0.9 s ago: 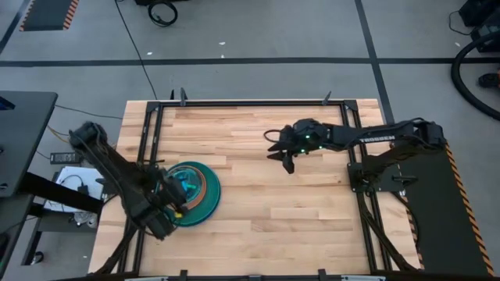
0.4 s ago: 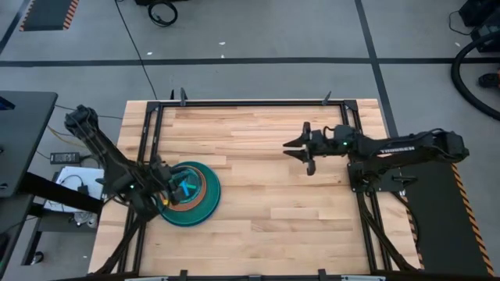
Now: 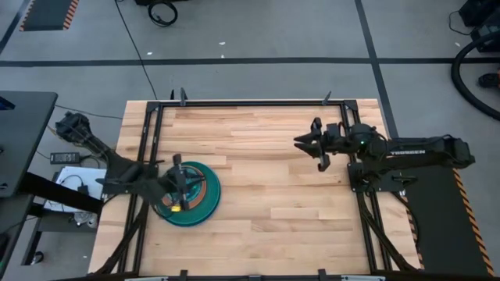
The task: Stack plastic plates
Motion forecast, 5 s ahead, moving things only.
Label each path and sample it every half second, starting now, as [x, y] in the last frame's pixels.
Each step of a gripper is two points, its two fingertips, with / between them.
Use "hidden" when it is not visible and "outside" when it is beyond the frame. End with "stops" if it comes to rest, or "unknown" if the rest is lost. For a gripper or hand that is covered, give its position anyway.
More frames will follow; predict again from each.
robot's left gripper: [206, 177]/[206, 179] [204, 163]/[204, 163] [190, 157]/[190, 157] [189, 166]/[189, 167] [190, 170]/[190, 172] stops
robot's right gripper: [294, 143]/[293, 138] [308, 147]/[308, 144] [311, 144]/[310, 141] stops

